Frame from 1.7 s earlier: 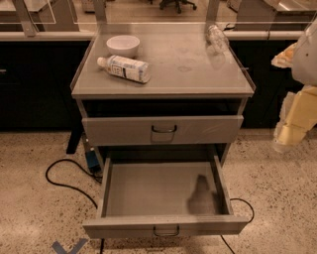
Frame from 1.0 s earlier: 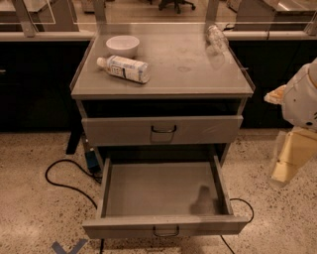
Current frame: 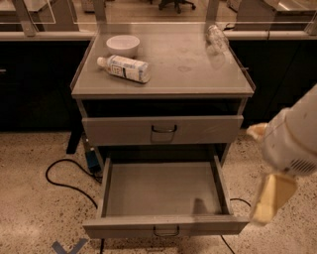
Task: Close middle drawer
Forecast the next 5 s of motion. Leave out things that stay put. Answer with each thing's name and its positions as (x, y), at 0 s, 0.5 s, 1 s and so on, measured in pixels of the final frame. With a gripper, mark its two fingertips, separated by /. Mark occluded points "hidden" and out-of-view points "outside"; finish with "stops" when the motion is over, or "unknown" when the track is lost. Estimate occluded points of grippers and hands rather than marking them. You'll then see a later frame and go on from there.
robot gripper: (248, 131)/(258, 222) (222, 172)/(225, 246) (209, 199)/(211, 252) (225, 196)/(216, 252) (243, 187)/(224, 252) (252, 177)/(231, 252) (241, 171)/(240, 243) (233, 169)/(248, 237) (234, 178)/(250, 244) (235, 187)/(252, 252) (234, 197)/(252, 252)

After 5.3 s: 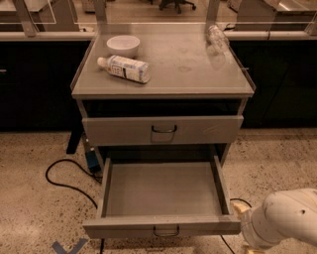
grey drawer with black handle: (165, 197) (165, 197) (165, 197) (165, 197) (165, 195) (165, 192) (164, 188) stops
robot gripper: (233, 204)/(252, 252) (230, 235)/(250, 252) (229, 252)/(248, 252) (223, 251)/(240, 252) (219, 240)/(234, 252) (216, 225)/(227, 252) (223, 210)/(225, 252) (224, 207)/(226, 252) (228, 209)/(228, 252) (231, 211)/(231, 252) (225, 209)/(227, 252)

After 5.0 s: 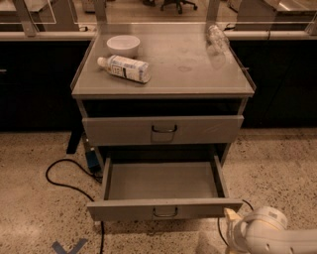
grey drawer with black handle: (164, 187) (164, 183) (164, 180) stops
robot gripper: (225, 209)/(227, 252) (229, 199)/(224, 245) (232, 189)/(222, 236) (234, 183)/(221, 232) (235, 186)/(223, 235) (232, 186)/(220, 236) (220, 180)/(209, 228) (230, 176)/(217, 227) (240, 173)/(225, 225) (238, 173)/(224, 226) (228, 179)/(218, 232)

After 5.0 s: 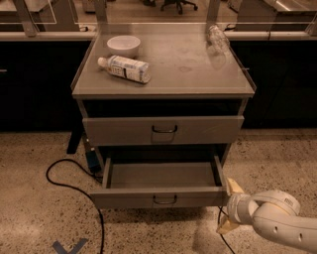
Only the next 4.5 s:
grey drawer with black handle: (164, 180) (164, 180) (164, 180) (164, 180) (164, 178) (164, 174) (163, 173) (163, 171) (163, 165) (163, 161)
robot gripper: (228, 179)/(218, 232) (216, 195)/(216, 249) (209, 206)/(218, 252) (206, 200)/(210, 252) (205, 197)/(203, 247) (204, 195)/(196, 239) (204, 194)/(194, 236) (202, 189)/(191, 229) (198, 175)/(185, 213) (195, 166)/(181, 203)

